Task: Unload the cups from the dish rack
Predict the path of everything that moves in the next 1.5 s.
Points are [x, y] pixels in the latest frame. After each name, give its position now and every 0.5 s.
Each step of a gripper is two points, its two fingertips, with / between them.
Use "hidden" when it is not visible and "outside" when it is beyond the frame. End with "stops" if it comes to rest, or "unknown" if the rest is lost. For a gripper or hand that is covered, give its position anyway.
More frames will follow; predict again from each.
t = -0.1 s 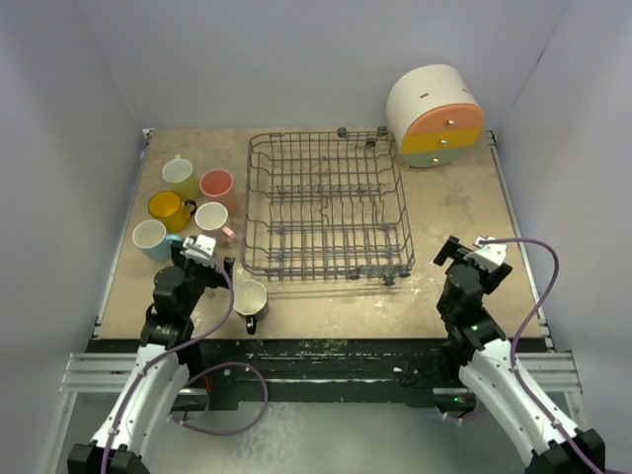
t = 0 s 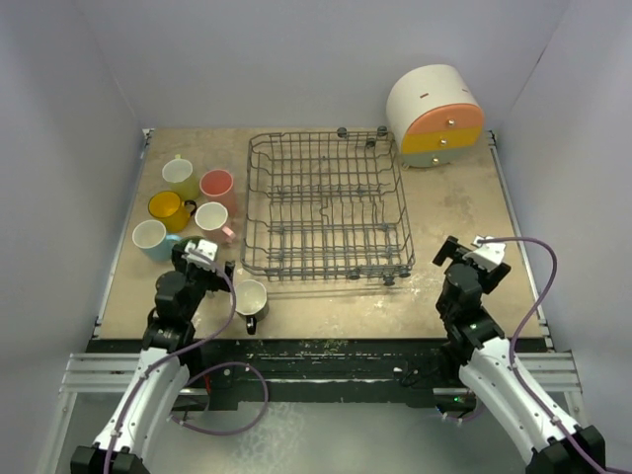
robot's right gripper: [453, 243]/[488, 260] [437, 241]/[473, 251] [427, 242]/[465, 245] [427, 246]/[464, 249]

